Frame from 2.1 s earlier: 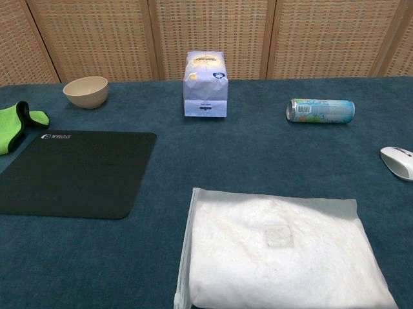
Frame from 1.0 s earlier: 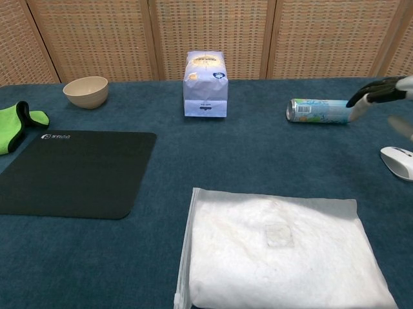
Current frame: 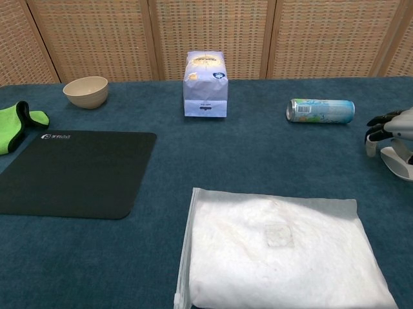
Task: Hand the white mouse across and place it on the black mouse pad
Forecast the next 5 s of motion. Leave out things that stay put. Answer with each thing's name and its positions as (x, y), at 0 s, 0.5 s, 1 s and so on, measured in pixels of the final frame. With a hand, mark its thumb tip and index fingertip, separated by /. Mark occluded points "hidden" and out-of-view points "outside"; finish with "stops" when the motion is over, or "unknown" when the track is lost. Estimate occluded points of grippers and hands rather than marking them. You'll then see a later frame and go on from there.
white computer mouse: (401, 164) (411, 167) (412, 171) (412, 171) (412, 171) hidden (375, 137) (278, 159) (238, 165) (231, 166) (230, 166)
right robot hand: (395, 141)/(372, 155) (412, 145)/(399, 154) outside (412, 156)/(393, 141) (412, 171)/(401, 167) (412, 173)/(412, 167) (391, 154)/(361, 138) (293, 174)/(264, 164) (254, 179)/(224, 171) (260, 166)/(207, 158) (355, 117)/(295, 101)

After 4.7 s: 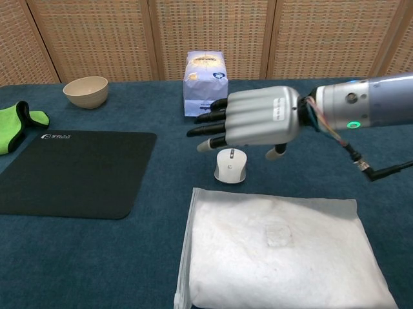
white computer mouse: (230, 166) (230, 166) (230, 166) (230, 166) (230, 166) (230, 166) (230, 166) (225, 165) (213, 153) (163, 142) (100, 143)
left robot hand: outside outside outside (36, 131)/(103, 56) (116, 141)/(191, 107) (181, 155)/(259, 147) (199, 166)/(275, 166) (201, 172)/(252, 173) (195, 163)/(228, 162) (144, 154)/(177, 149) (80, 156)/(114, 148)
right robot hand: (268, 157)/(199, 149) (412, 90)/(359, 69) outside outside outside outside outside outside outside outside outside

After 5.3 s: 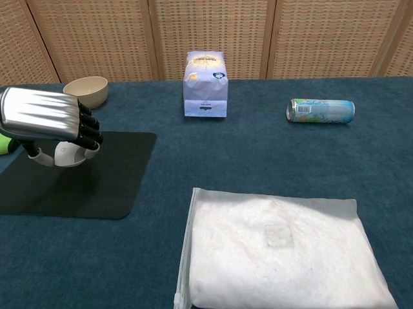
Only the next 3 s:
white computer mouse: (74, 150) (72, 158) (75, 166) stops
left robot hand: (52, 163)/(86, 155) (48, 169)/(83, 163) (48, 169)/(90, 163) (44, 145)/(107, 120) (27, 114)/(60, 42) (0, 116)/(10, 42) outside

